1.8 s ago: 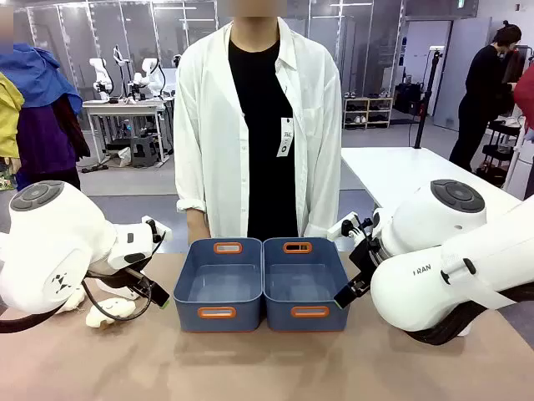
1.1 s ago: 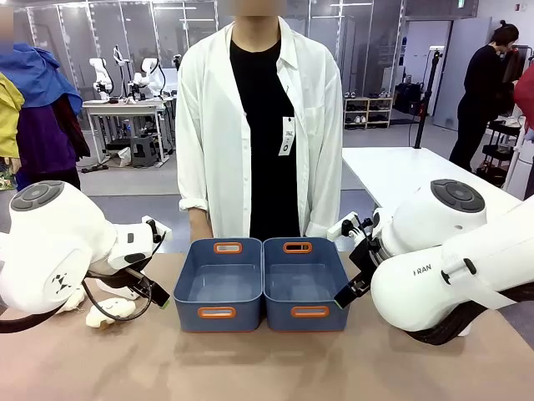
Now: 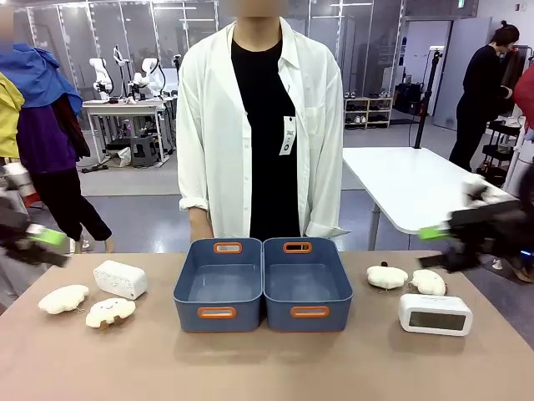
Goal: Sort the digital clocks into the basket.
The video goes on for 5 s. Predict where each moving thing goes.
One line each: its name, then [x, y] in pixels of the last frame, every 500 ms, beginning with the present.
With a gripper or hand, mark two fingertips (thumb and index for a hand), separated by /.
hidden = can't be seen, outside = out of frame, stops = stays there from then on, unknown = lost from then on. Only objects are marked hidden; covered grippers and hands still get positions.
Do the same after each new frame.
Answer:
white cloud plush keychain: [387, 277] [387, 277] [387, 277] [378, 265] [369, 253] [323, 251] [296, 286] stops
hand on the left: [209, 247]/[203, 257] [210, 248]/[204, 258] [210, 248]/[204, 258] [209, 246]/[203, 256] [209, 245]/[202, 255] [205, 242]/[200, 252] [205, 239]/[200, 248] [222, 242]/[218, 252] [238, 244]/[232, 254] stops
hand on the right: outside outside [320, 230]/[323, 238] [338, 242]/[349, 252] [357, 254]/[375, 267] [309, 247]/[321, 263] [283, 268]/[290, 290] [290, 229]/[290, 242] [320, 232]/[321, 241] [337, 247]/[342, 255] [336, 250]/[341, 258]
robot's left gripper: [64, 245]/[71, 263] outside outside outside outside outside [46, 189]/[21, 222] [111, 224]/[73, 245] [120, 233]/[84, 253] [123, 240]/[87, 259] [137, 251]/[106, 269]
robot's right gripper: [417, 264]/[418, 237] outside outside outside stops

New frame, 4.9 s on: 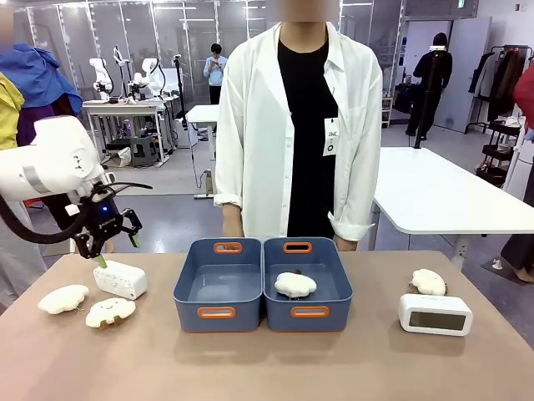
white digital clock: [120, 279] [120, 279] [120, 279] [121, 278] [103, 259] [38, 268] hidden hidden hidden hidden hidden
white cloud plush keychain: [111, 312] [111, 312] [111, 312] [111, 312] [111, 312] [111, 312] [111, 312] [118, 302] [171, 290] [250, 280] [314, 271]
hand on the left: [242, 243]/[235, 253] [240, 242]/[233, 252] [234, 240]/[227, 251] [214, 240]/[208, 250] [197, 222]/[192, 234] [145, 228]/[124, 243] [125, 269]/[89, 286] [133, 292]/[108, 312] [185, 287]/[173, 305] [266, 280]/[258, 294] [324, 266]/[319, 275]
hand on the right: [336, 250]/[341, 258] [333, 251]/[338, 259] [331, 251]/[335, 260] outside outside [303, 242]/[307, 252] [302, 239]/[306, 249] [300, 234]/[304, 244] [304, 233]/[309, 243] [314, 233]/[318, 243] [323, 235]/[327, 244]
robot's left gripper: [136, 250]/[104, 268] [137, 263]/[108, 278] [130, 279]/[109, 289] [126, 281]/[110, 289] [112, 262]/[95, 270] [72, 260]/[49, 270] outside outside outside outside outside

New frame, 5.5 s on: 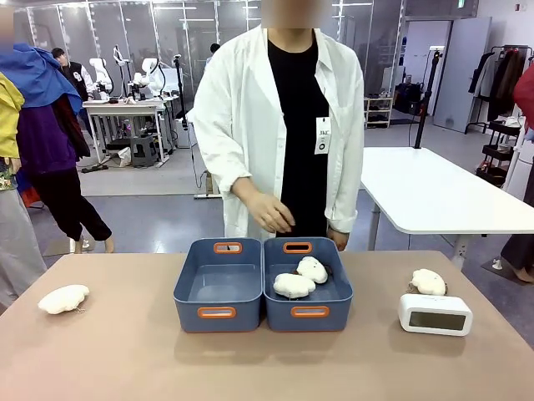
white digital clock: hidden [61, 232] [149, 241] [163, 245] [187, 254] [208, 259] [210, 265] [212, 271] stops
hand on the left: [294, 224]/[290, 231] [232, 237]/[227, 249] [240, 240]/[234, 251] [245, 241]/[237, 251] [233, 241]/[227, 252] [222, 241]/[215, 252] outside outside outside outside outside
robot's left gripper: outside [92, 223]/[66, 229] [174, 233]/[152, 234] [176, 234]/[154, 235] [211, 254]/[191, 256] [226, 257]/[207, 257] [226, 270]/[208, 270] [229, 268]/[203, 267] [233, 257]/[200, 258] [234, 262]/[201, 262] [224, 225]/[190, 231]

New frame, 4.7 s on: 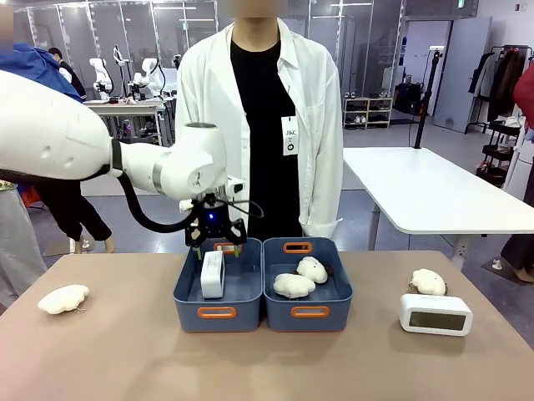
white cloud plush keychain: [429, 283] [429, 283] [429, 283] [429, 283] [429, 283] [426, 282] [400, 274] [343, 287] [298, 298] stops
hand on the left: outside outside outside [217, 243]/[211, 254] [218, 241]/[212, 252] [220, 238]/[213, 249] [219, 236]/[212, 246] [212, 234]/[207, 244] [207, 233]/[203, 242] [223, 237]/[217, 247] [247, 238]/[241, 250]
hand on the right: outside outside outside [354, 250]/[363, 258] [401, 254]/[420, 262] [414, 267]/[434, 276] [385, 265]/[403, 277] [328, 279]/[343, 292] [282, 285]/[296, 302] [295, 240]/[301, 260] [320, 232]/[323, 238]
robot's left gripper: [235, 257]/[202, 258] [186, 211]/[154, 223] [49, 201]/[41, 234] outside outside stops
robot's right gripper: outside outside outside outside outside/[526, 245] outside outside outside outside outside outside

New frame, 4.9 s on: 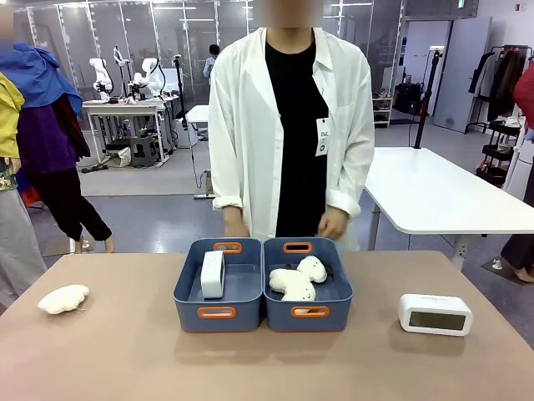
white digital clock: [435, 315] [435, 315] [435, 315] [435, 315] [435, 315] [435, 315] [435, 314] [434, 304] [391, 214] hidden hidden
white cloud plush keychain: [63, 299] [63, 299] [63, 299] [63, 299] [63, 299] [63, 299] [63, 299] [81, 295] [107, 274] [195, 270] [284, 266]
hand on the left: [248, 238]/[241, 250] [246, 238]/[239, 250] [243, 239]/[236, 250] [241, 239]/[234, 250] [214, 236]/[208, 247] [144, 232]/[134, 241] [98, 275]/[58, 282] [107, 292]/[82, 290] [122, 266]/[93, 280] [205, 259]/[184, 275] [287, 253]/[275, 270]
hand on the right: [320, 231]/[322, 237] [324, 237]/[328, 243] [328, 242]/[333, 250] [333, 247]/[339, 256] outside [296, 243]/[301, 252] [291, 238]/[296, 249] [292, 236]/[297, 248] [298, 239]/[303, 249] [308, 237]/[313, 247] [318, 235]/[322, 244]
robot's right gripper: outside [514, 265]/[499, 285] [494, 262]/[486, 290] [459, 283]/[474, 311] [436, 290]/[451, 318] [433, 312]/[444, 336] [434, 316]/[439, 327] [433, 304]/[438, 317] [395, 220]/[398, 230] [318, 214]/[319, 225] [501, 225]/[496, 235]

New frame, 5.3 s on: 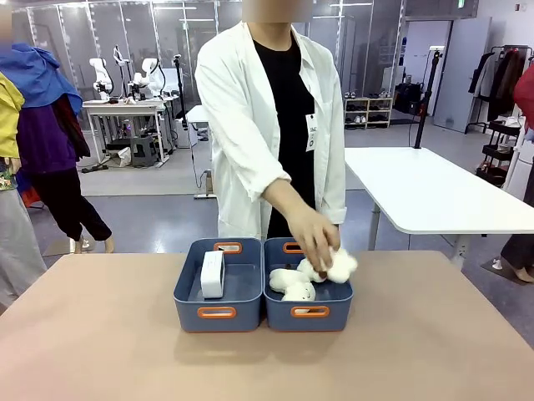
white digital clock: hidden hidden hidden [532, 231] [402, 234] [309, 251] [274, 258] [256, 252] [243, 251] [239, 259] [239, 266]
white cloud plush keychain: [337, 264] [324, 281] [320, 286] stops
hand on the left: [337, 249]/[330, 267] [327, 270]/[315, 282] [197, 219]/[195, 231] [224, 229]/[219, 236] [236, 237]/[229, 249] [233, 240]/[226, 251] [219, 242]/[212, 253] [210, 244]/[203, 255] [212, 244]/[205, 255] stops
hand on the right: [325, 234]/[328, 243] [325, 235]/[329, 245] [336, 245]/[341, 253] [333, 248]/[339, 256] [334, 243]/[340, 251] [327, 245]/[332, 254] outside outside outside outside outside
robot's right gripper: outside outside outside outside [408, 231]/[410, 246] [273, 261]/[275, 274] [274, 258]/[276, 271] [266, 255]/[263, 266] [238, 250]/[224, 250] [244, 265]/[229, 266] [249, 265]/[223, 264]

